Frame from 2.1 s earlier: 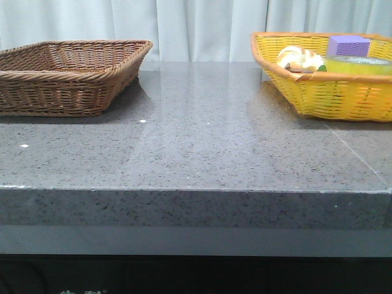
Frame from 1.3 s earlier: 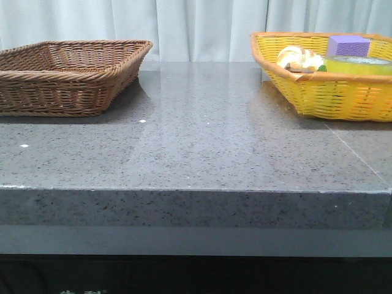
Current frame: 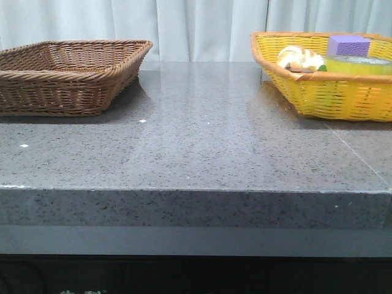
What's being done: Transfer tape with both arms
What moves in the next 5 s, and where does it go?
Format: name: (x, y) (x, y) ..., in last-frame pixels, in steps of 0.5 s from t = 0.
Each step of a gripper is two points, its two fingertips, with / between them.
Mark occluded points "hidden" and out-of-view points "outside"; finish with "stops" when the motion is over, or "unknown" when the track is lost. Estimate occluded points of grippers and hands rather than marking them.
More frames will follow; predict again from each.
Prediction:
yellow tape roll: (361, 78) (361, 78) (361, 78) (361, 78) (361, 78) (361, 78) (361, 78) (362, 71) (364, 47) (335, 41) (267, 58)
robot's right gripper: outside outside outside outside outside outside (391, 22)/outside (369, 67)/outside (379, 72)/outside outside outside

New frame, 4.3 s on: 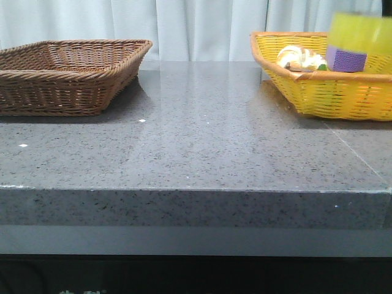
yellow tape roll: (364, 34) (296, 51) (227, 68) (186, 82) (186, 90) (185, 99) (184, 104) stops
robot's left gripper: outside outside outside outside outside outside outside outside outside outside (132, 6)/(154, 16)
robot's right gripper: (386, 34)/outside outside (212, 35)/(225, 34) (203, 87)/(215, 85) (195, 75)/(218, 72) outside outside outside stops

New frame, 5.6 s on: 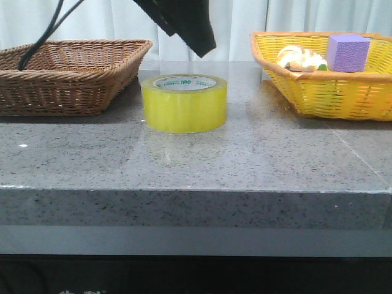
yellow tape roll: (184, 104) (184, 104) (184, 104) (184, 104) (184, 104) (184, 101) (188, 76) (190, 32) hidden (75, 1) (65, 45)
robot's left gripper: (175, 34)/(194, 45) (179, 59)/(196, 71) (190, 70)/(208, 81) (191, 87)/(208, 99) (192, 106)/(209, 119) (199, 111)/(207, 116) (203, 90)/(211, 94) (211, 41)/(219, 43) outside outside (85, 53)/(93, 54)

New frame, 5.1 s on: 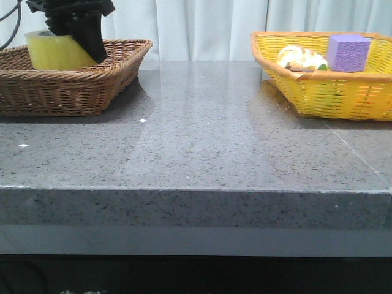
yellow tape roll: (63, 52) (73, 72) stops
robot's left gripper: (85, 55)/(94, 56) (79, 47)/(99, 48) outside outside outside outside outside stops

